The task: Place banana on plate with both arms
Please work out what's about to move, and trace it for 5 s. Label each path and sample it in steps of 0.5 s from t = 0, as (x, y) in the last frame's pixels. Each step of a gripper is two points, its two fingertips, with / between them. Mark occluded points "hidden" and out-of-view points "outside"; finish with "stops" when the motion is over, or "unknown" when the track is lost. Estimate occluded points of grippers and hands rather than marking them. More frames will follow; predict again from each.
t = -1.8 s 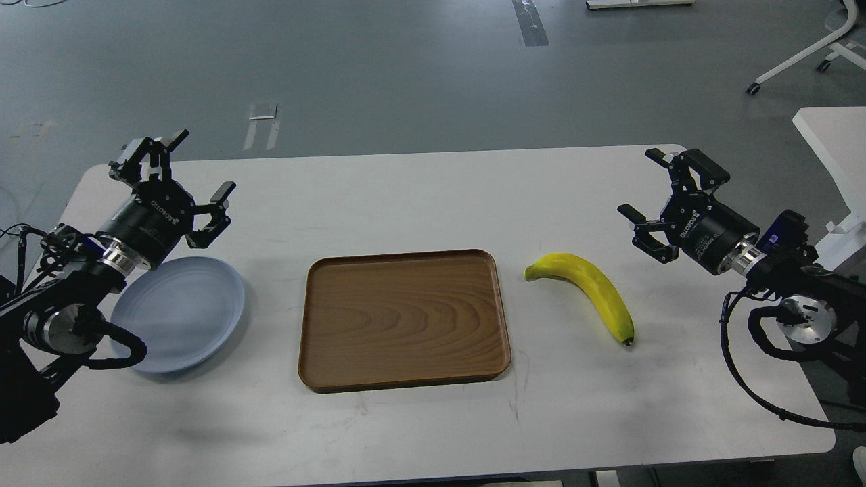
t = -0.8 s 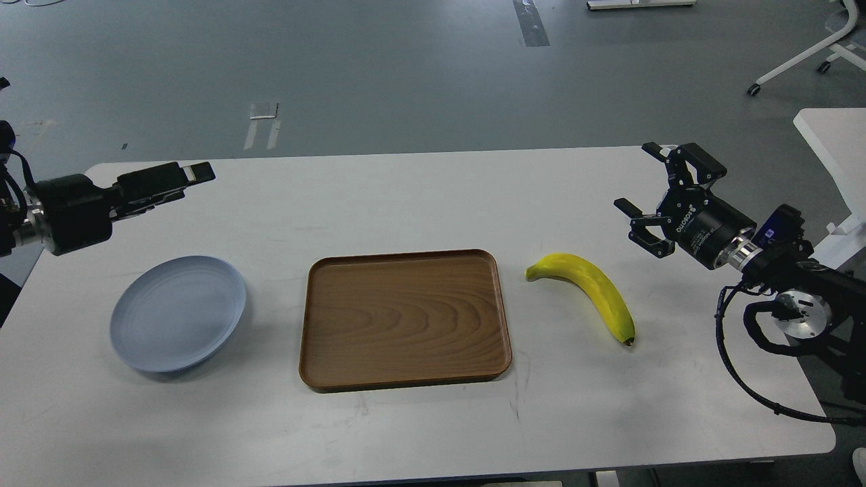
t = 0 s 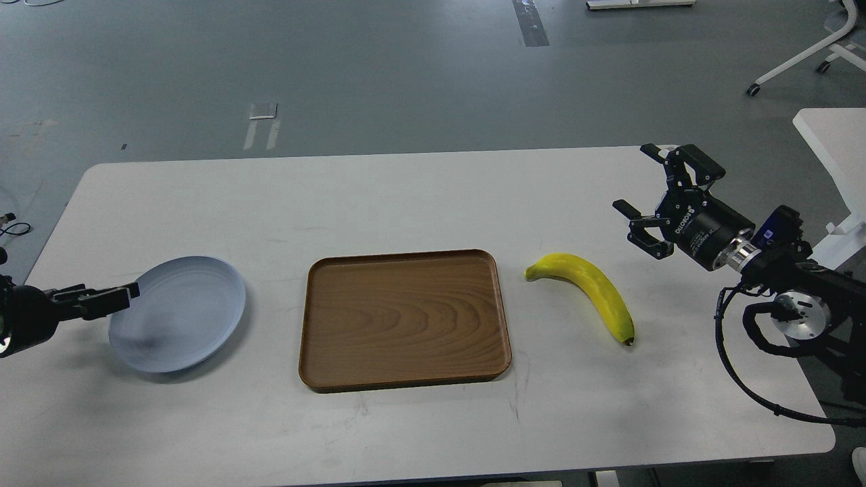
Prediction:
light blue plate: (177, 314) (177, 314) (175, 315) (187, 294) (243, 283) (334, 289) (415, 297) (421, 304) stops
robot's left gripper: (142, 289)/(95, 292) (140, 310)/(98, 315) (125, 314)/(125, 314) (129, 304)/(129, 304) (205, 205)/(205, 205) (354, 231)/(354, 231) (380, 259)/(380, 259) (386, 271)/(386, 271) (404, 268)/(368, 256) (341, 114)/(325, 151) (157, 96)/(196, 146)
robot's right gripper: (648, 145)/(620, 197) (649, 145)/(621, 196) (649, 146)/(621, 198) (649, 148)/(621, 199) (652, 146)/(623, 198) (690, 133)/(659, 184) (702, 131)/(671, 182) (702, 132)/(671, 183) (700, 134)/(669, 184) (697, 134)/(666, 185) (689, 142)/(661, 192)

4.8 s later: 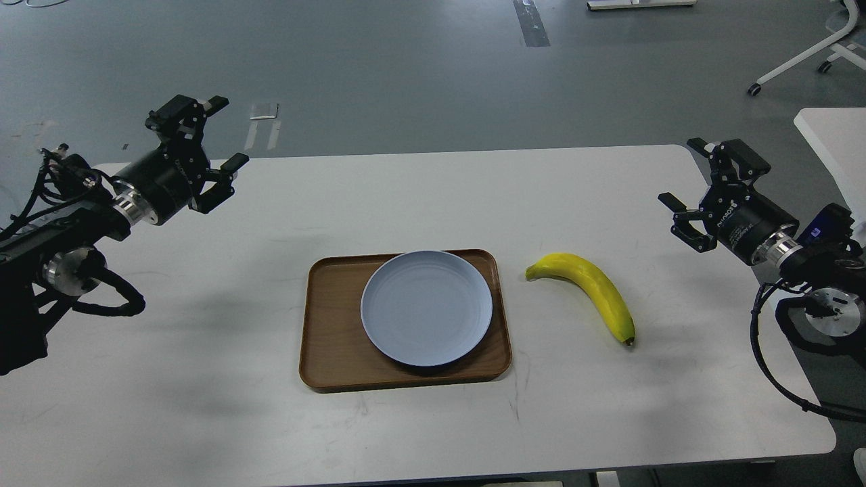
yellow banana: (590, 288) (590, 288) (590, 288) (590, 288) (590, 288) (589, 279) (548, 235) (455, 269) (434, 289) (425, 295) (418, 300)
robot's left gripper: (224, 96)/(245, 148) (131, 95)/(178, 143) (135, 98)/(181, 146) (144, 100)/(189, 147) (144, 99)/(190, 147) (145, 100)/(190, 148) (146, 96)/(191, 144) (148, 93)/(193, 142) stops
robot's right gripper: (696, 139)/(667, 190) (653, 152)/(652, 198) (622, 228)/(660, 231) (598, 281)/(636, 269) (580, 288)/(607, 277) (594, 285)/(594, 285) (530, 227)/(530, 227) (458, 272)/(458, 272) (435, 297)/(440, 294) (411, 297)/(442, 277) (445, 189)/(484, 189)

